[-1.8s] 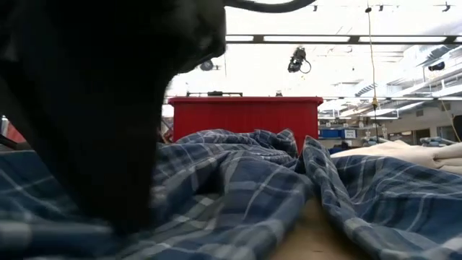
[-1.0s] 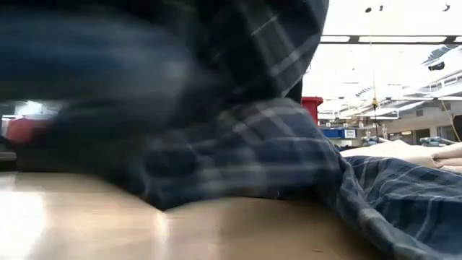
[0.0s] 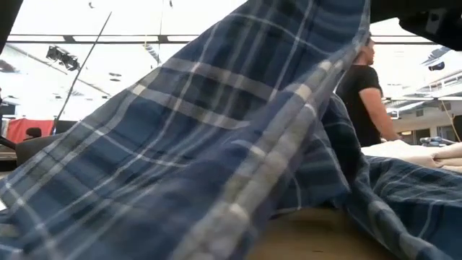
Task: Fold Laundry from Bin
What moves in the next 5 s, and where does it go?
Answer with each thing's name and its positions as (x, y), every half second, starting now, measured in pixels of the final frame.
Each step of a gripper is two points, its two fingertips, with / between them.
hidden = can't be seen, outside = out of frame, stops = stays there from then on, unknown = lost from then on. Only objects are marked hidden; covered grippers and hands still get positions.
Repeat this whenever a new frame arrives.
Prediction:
blue plaid garment: (242, 153) (288, 153) (335, 152) (354, 157) (352, 148) (340, 128) (315, 123) (302, 122) (296, 121) (308, 122) (337, 128)
robot's right gripper: outside/(339, 30) outside outside outside outside outside outside outside outside outside outside

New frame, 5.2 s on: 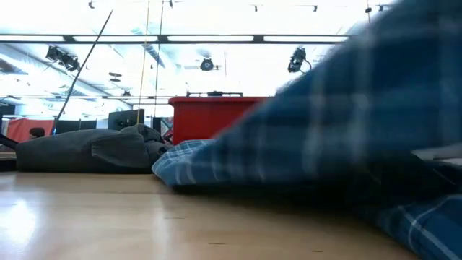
blue plaid garment: (354, 134) (354, 140) (352, 149) (342, 169) (328, 188) (328, 188) (328, 188) (328, 190) (328, 194) stops
robot's left gripper: outside outside outside outside outside (234, 31)/(235, 28) (241, 81)/(242, 79) (242, 133)/(244, 130) (207, 161)/(209, 159) (224, 136)/(225, 136) (226, 128)/(229, 126)
robot's right gripper: outside outside outside outside outside (363, 63)/(363, 77) (304, 105)/(310, 110) (277, 119)/(283, 125) (272, 142)/(279, 148) (297, 155)/(305, 156) (273, 139)/(284, 145)

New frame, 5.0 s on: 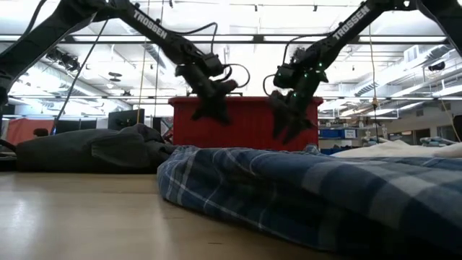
blue plaid garment: (328, 194) (328, 194) (328, 193) (324, 183) (318, 172) (321, 175) (328, 182) (336, 188) stops
robot's left gripper: (229, 126)/(231, 124) (199, 152)/(212, 146) (212, 159)/(218, 155) (211, 132)/(211, 132) (192, 102)/(193, 102) (191, 99)/(193, 99) (186, 102)/(197, 100) (196, 88)/(206, 78) (212, 82)/(230, 59) (203, 80)/outside (268, 158)/(392, 32)
robot's right gripper: (273, 138)/(283, 143) (268, 153)/(280, 160) (266, 162)/(272, 165) (260, 123)/(260, 123) (264, 117)/(267, 116) (271, 109)/(279, 104) (284, 108)/(293, 103) (282, 85)/(293, 95) (320, 62)/(327, 80) (381, 40)/(373, 75) (404, 51)/(401, 92)

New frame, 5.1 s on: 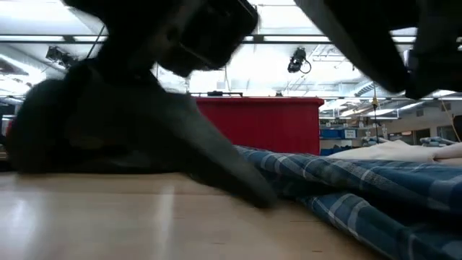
blue plaid garment: (336, 188) (338, 188) (346, 177) (350, 116) (350, 123) (350, 131) (351, 143) (352, 158) (353, 174) (354, 178) (354, 178)
robot's left gripper: (286, 186)/(410, 76) (371, 258)/outside outside outside outside (310, 112)/(349, 82) (261, 193)/(280, 188) (258, 155)/(272, 150) (276, 30)/outside (247, 79)/outside (320, 182)/(458, 35)
robot's right gripper: (418, 58)/(415, 98) outside (456, 150)/(451, 176) (454, 196)/(451, 209) outside (423, 173)/(421, 173) (392, 195)/(392, 196) (380, 158)/(380, 158) (447, 80)/(452, 101) outside outside

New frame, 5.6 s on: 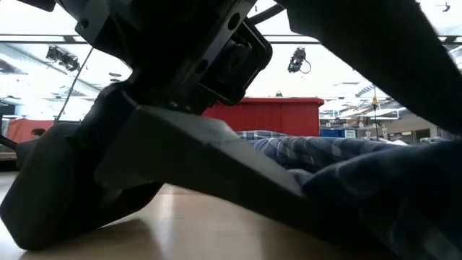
blue plaid garment: (354, 179) (352, 178) (348, 162) (351, 114) (339, 122) (327, 130) (308, 136) (262, 133) (229, 147) (228, 151) (226, 152)
robot's left gripper: (375, 236)/outside (384, 207)/(426, 169) (430, 147)/(432, 146) outside outside outside (248, 54)/(248, 54) (223, 62)/(224, 61) (215, 109)/(219, 108) (215, 115)/(221, 114) (210, 109)/(225, 107)
robot's right gripper: outside outside outside outside outside outside (358, 66)/(358, 66) (310, 78)/(310, 78) (290, 118)/(292, 120) (296, 93)/(302, 102) (313, 98)/(320, 103)

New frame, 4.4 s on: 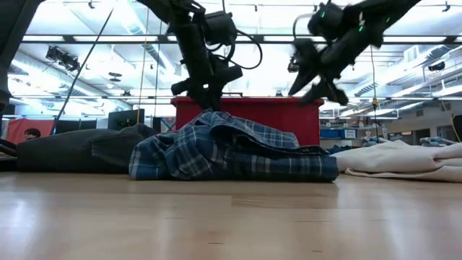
blue plaid garment: (228, 151) (227, 151) (222, 152) (222, 152) (222, 152) (225, 153) (230, 156) (265, 138) (273, 145) (249, 153) (249, 155)
robot's left gripper: (213, 116)/(219, 115) (215, 114)/(226, 112) (209, 75)/(222, 71) (210, 75)/(225, 68) (163, 91)/(175, 94) (139, 155)/(152, 167) (154, 161)/(163, 168) (133, 154)/(133, 154) (65, 81)/(64, 57) (154, 165)/(202, 95) (201, 172)/(223, 145)
robot's right gripper: (289, 95)/(296, 105) (307, 92)/(312, 98) (328, 97)/(328, 102) (354, 85)/(350, 91) (343, 85)/(335, 89) (305, 142)/(303, 137) (310, 178)/(309, 175) (426, 127)/(425, 127) outside outside outside

